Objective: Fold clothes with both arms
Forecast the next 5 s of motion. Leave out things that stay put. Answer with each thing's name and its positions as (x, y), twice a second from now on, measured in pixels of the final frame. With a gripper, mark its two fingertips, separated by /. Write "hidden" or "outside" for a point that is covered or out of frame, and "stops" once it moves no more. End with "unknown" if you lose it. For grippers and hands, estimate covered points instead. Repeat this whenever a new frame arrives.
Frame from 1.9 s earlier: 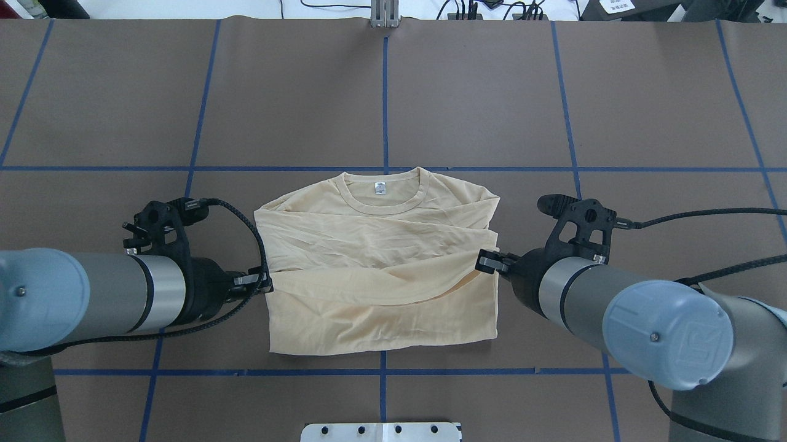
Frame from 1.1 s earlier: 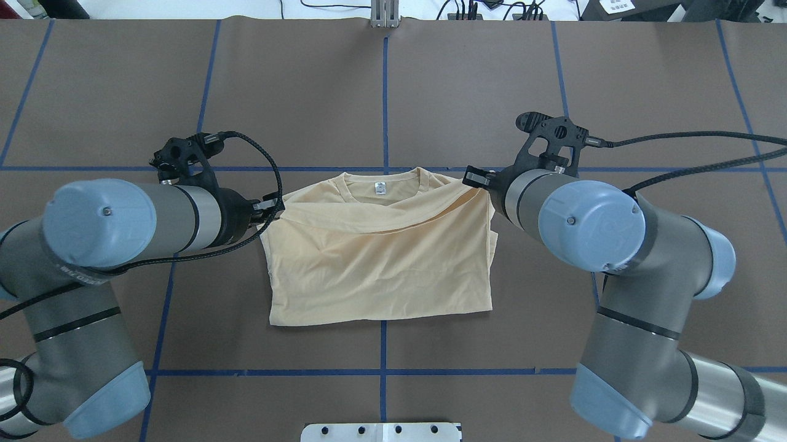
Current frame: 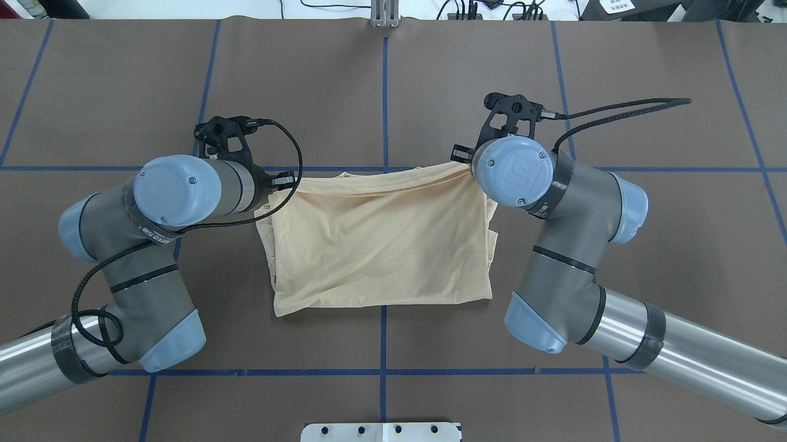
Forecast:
cream long-sleeve shirt: (379, 239) (379, 236) (379, 235) (378, 238) (378, 238) (378, 238) (378, 238) (377, 237) (372, 230) (368, 224) (343, 204)
robot's left gripper: (275, 184)/(276, 184) (267, 173)/(268, 173) (265, 175)/(266, 175) (252, 177)/(282, 174) (242, 193)/(287, 193) (246, 252)/(289, 255) (258, 296)/(294, 299) (280, 311)/(293, 312) (285, 301)/(286, 301) (244, 231)/(244, 231) (220, 142)/(221, 142)
robot's right gripper: (483, 160)/(484, 160) (479, 161)/(479, 161) (477, 162)/(478, 163) (461, 155)/(487, 162) (469, 155)/(516, 163) (487, 165)/(535, 171) stops

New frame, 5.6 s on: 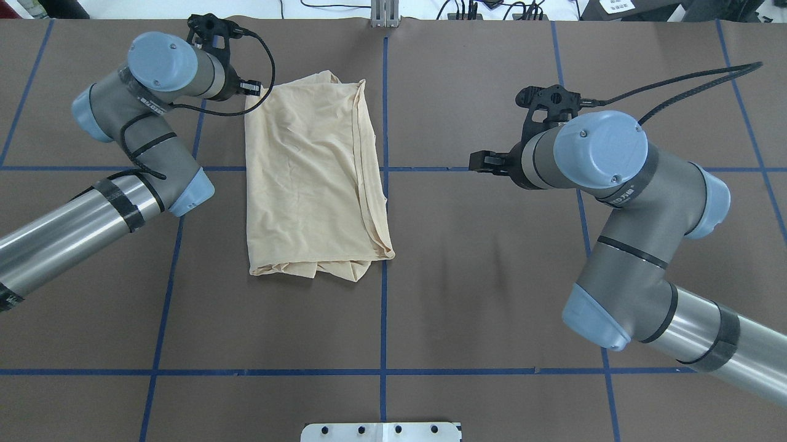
cream long-sleeve shirt: (312, 179) (312, 179) (312, 179) (312, 179) (312, 179) (312, 179) (322, 184) (340, 193) (358, 202) (367, 209) (373, 214)
robot's left gripper: (240, 88)/(244, 89) (195, 87)/(226, 96) (182, 88)/(221, 100) (182, 88)/(221, 100) (182, 88)/(221, 100) (182, 88)/(221, 100) (182, 88)/(221, 100) (182, 88)/(221, 100) stops
robot's right gripper: (480, 167)/(528, 173) (426, 147)/(472, 159) (371, 155)/(410, 169) (361, 179)/(392, 190) (361, 189)/(389, 198) (364, 193)/(389, 201) (370, 197)/(379, 200) (379, 200)/(380, 200) (426, 220)/(427, 220) (444, 243)/(445, 244) (445, 252)/(447, 252)

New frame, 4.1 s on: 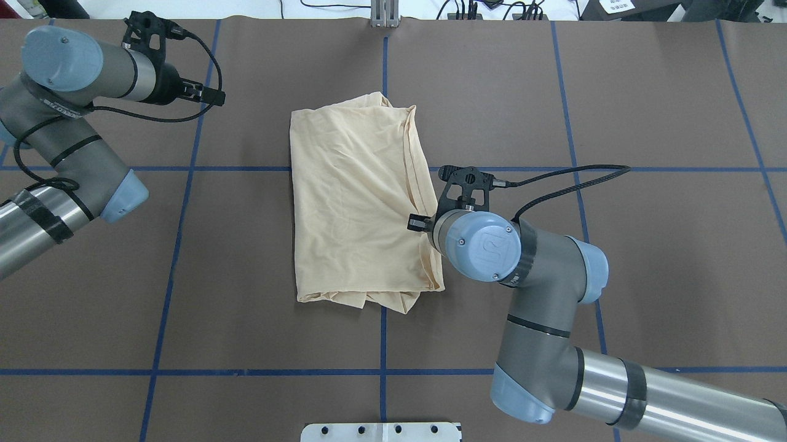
cream long-sleeve shirt: (362, 204) (368, 210) (375, 216) stops
robot's left gripper: (183, 87)/(222, 99) (185, 87)/(224, 99) (191, 90)/(229, 102) (219, 130)/(256, 136) (262, 235)/(300, 235) (290, 285)/(323, 283) (296, 291)/(321, 290) (297, 298)/(323, 297) (303, 303)/(326, 302) (309, 305)/(326, 304) (318, 304)/(320, 304)
robot's right gripper: (434, 225)/(435, 225) (444, 247)/(445, 247) (440, 249)/(449, 251) (422, 239)/(465, 246) (419, 236)/(465, 245) (419, 235)/(465, 244) (419, 235)/(465, 244) (419, 236)/(466, 244) (419, 236)/(465, 245) (417, 237)/(464, 245) (414, 241)/(459, 254)

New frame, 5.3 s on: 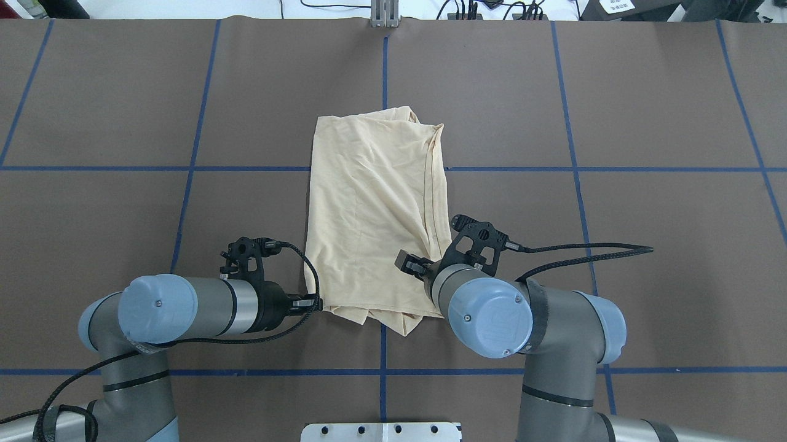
cream long-sleeve shirt: (378, 219) (378, 219) (378, 219) (378, 219) (378, 219) (378, 221) (378, 224) (379, 228) (380, 241) (382, 255) (382, 260)
robot's left gripper: (319, 304)/(320, 304) (319, 304)/(320, 303) (319, 303)/(320, 303) (318, 302)/(320, 302) (319, 302)/(320, 302) (319, 302)/(320, 302) (322, 302)/(323, 302) (320, 309)/(322, 309) (319, 362)/(321, 362) (333, 347)/(335, 347) (329, 292)/(331, 292)
robot's right gripper: (411, 261)/(453, 279) (403, 279)/(439, 298) (402, 288)/(433, 305) (402, 298)/(435, 316) (408, 302)/(426, 311) (413, 303)/(419, 306) (415, 301)/(416, 302) (416, 315)/(417, 315) (425, 372)/(427, 373) (438, 322)/(440, 323) (432, 260)/(433, 260)

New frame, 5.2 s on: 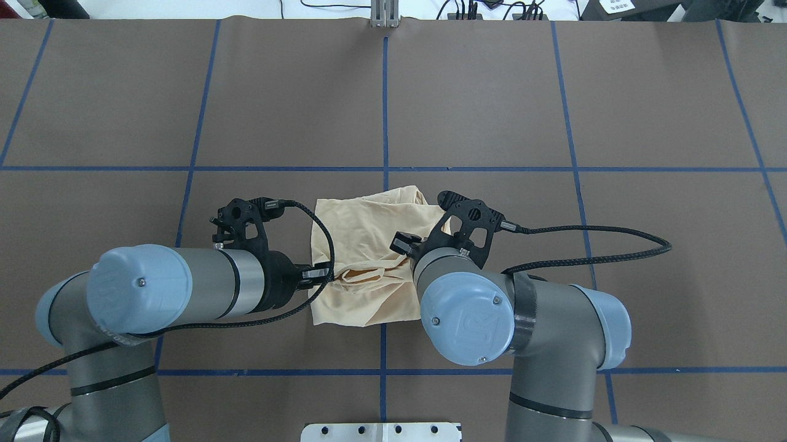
cream long-sleeve shirt: (382, 258) (381, 249) (380, 240) (380, 237) stops
robot's left gripper: (327, 274)/(329, 274) (326, 220)/(327, 219) (320, 192)/(322, 192) (318, 191)/(323, 191) (289, 174)/(328, 176) (239, 139)/(280, 149) (202, 118)/(241, 133) (82, 82)/(120, 106) outside outside outside
robot's right gripper: (426, 244)/(427, 245) (419, 216)/(421, 217) (416, 198)/(418, 198) (408, 185)/(410, 186) (388, 161)/(425, 175) (381, 163)/(427, 178) (383, 174)/(430, 186) (469, 148)/(522, 153) (629, 116)/(686, 110) (780, 125)/outside outside

